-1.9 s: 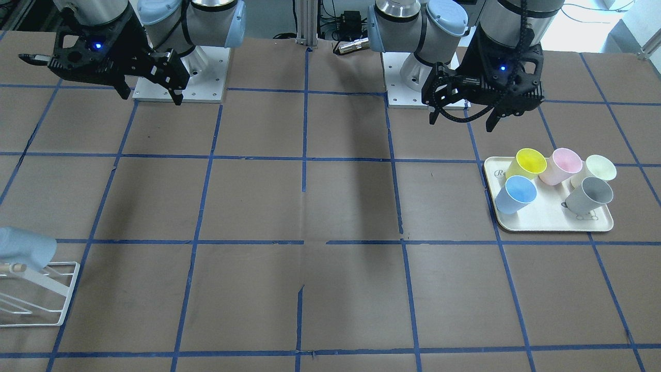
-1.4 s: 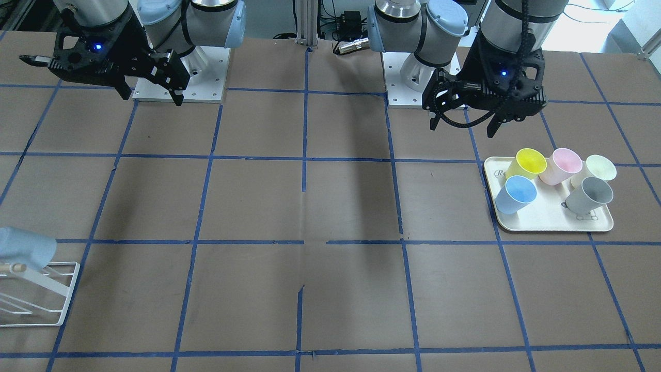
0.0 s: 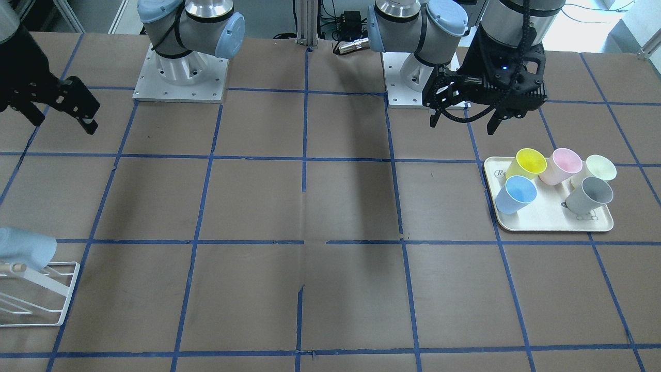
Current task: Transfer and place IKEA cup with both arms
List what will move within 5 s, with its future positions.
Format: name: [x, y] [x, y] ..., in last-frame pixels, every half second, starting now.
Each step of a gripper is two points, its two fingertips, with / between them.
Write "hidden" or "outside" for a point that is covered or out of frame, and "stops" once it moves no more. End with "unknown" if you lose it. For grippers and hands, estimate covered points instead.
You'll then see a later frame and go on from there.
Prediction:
robot's right gripper: [95, 129]/[46, 121] [35, 152]/outside [16, 186]/outside [24, 209]/outside [29, 221]/outside [29, 226]/outside [33, 229]/outside [36, 231]/outside stops

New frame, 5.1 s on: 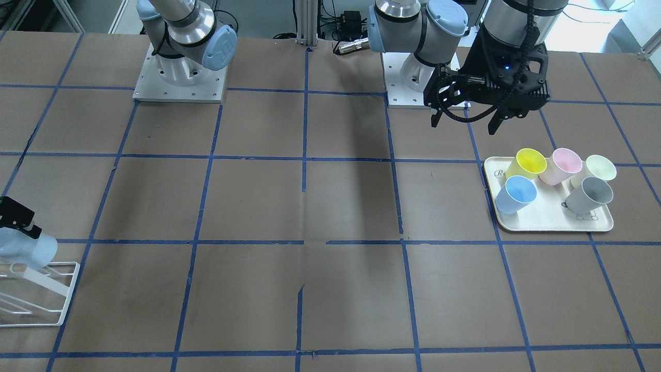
light blue cup: [25, 248] [23, 247] [22, 245] [26, 223] [29, 202] [36, 181] [179, 178] [254, 148] [323, 114] [330, 107] [342, 95]
robot's left gripper: [488, 131]/[436, 124] [488, 131]/[436, 124] [488, 131]/[436, 124] [488, 131]/[436, 124] [489, 131]/[437, 124] [489, 130]/[437, 124] [490, 132]/[440, 123] [457, 137]/[423, 116] [403, 119]/[390, 72] [392, 81]/[391, 11] [385, 89]/[386, 19]
robot's right gripper: [38, 233]/outside [33, 235]/[5, 239] [27, 231]/outside [12, 203]/outside [2, 174]/outside [50, 165]/[18, 174] [178, 159]/[153, 176] [265, 124]/[249, 142] [313, 96]/[303, 110] [318, 90]/[310, 101] [322, 82]/[316, 92]

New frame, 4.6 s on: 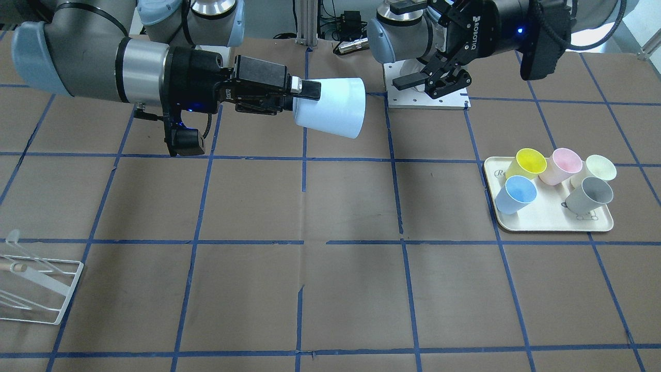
light blue cup: [330, 106] [343, 94] [355, 81] [356, 79] [358, 76] [361, 78] [370, 88] [430, 125] [512, 167] [575, 195] [574, 199]
robot's left gripper: [391, 83]/[391, 12] [383, 87]/[385, 17] [362, 74]/[365, 5] [352, 63]/[350, 33] [351, 51]/[351, 48] [351, 48]/[350, 46] [355, 59]/[355, 57] [403, 108]/[402, 106] [497, 164]/[495, 163] [560, 188]/[558, 188] [583, 198]/[582, 197]
robot's right gripper: [318, 89]/[311, 99] [324, 81]/[318, 90] [342, 71]/[333, 80] [343, 69]/[334, 77] [343, 69]/[334, 77] [338, 64]/[326, 73] [316, 66]/[310, 73] [261, 109]/[262, 106] [216, 151]/[204, 137] [192, 147]/[162, 129] [198, 136]/[153, 123]

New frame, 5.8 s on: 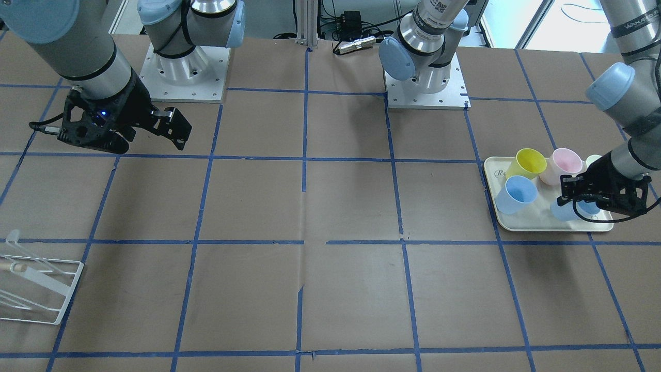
light blue cup: [572, 206] [565, 206] [559, 206] stops
robot's left gripper: [560, 204]/[559, 203] [555, 205]/[547, 203] [590, 199]/[556, 192] [556, 190]/[509, 184] [481, 162]/[429, 151] [494, 149]/[443, 140] [496, 135]/[445, 126] stops
robot's right gripper: [181, 143]/[136, 136] [171, 143]/[126, 134] [173, 140]/[128, 132] [177, 132]/[130, 125] [181, 125]/[134, 120] stops

